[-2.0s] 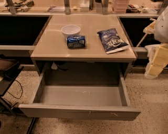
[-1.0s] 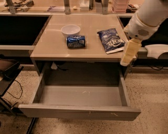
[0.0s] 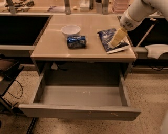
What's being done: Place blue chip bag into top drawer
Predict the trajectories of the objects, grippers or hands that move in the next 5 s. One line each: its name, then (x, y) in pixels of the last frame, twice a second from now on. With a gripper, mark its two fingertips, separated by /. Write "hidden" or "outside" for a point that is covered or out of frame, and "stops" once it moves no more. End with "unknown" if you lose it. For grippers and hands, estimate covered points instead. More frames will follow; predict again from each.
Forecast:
blue chip bag: (112, 41) (112, 41) (112, 41) (112, 41) (112, 41) (112, 41) (112, 41) (112, 40) (112, 38) (112, 38) (126, 32)
robot gripper with yellow fingers: (112, 47)/(117, 26) (111, 48)/(116, 28) (111, 46)/(116, 27) (110, 44)/(115, 27) (109, 46)/(114, 29) (108, 48)/(113, 30) (107, 48)/(112, 31) (108, 46)/(112, 33) (108, 43)/(111, 36) (109, 43)/(112, 37) (121, 37)/(124, 30)

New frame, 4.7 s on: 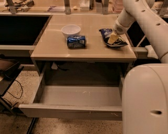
blue chip bag: (113, 38) (132, 29) (148, 16) (147, 18) (143, 26) (138, 49) (128, 61) (121, 66) (115, 73) (107, 82) (99, 87)
robot gripper with yellow fingers: (109, 43)/(112, 37) (127, 34)/(130, 27) (140, 21)/(145, 14) (139, 23)/(144, 16) (134, 31)/(139, 25) (130, 55)/(137, 44) (122, 67)/(129, 54) (116, 73)/(122, 59) (111, 79)/(117, 66) (104, 88)/(107, 76) (96, 93)/(100, 82)

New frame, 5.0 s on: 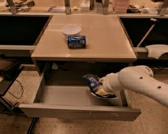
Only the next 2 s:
robot gripper with yellow fingers: (96, 93)/(100, 82) (95, 94)/(98, 83) (94, 94)/(97, 83) (94, 96)/(98, 81) (93, 101)/(99, 76)

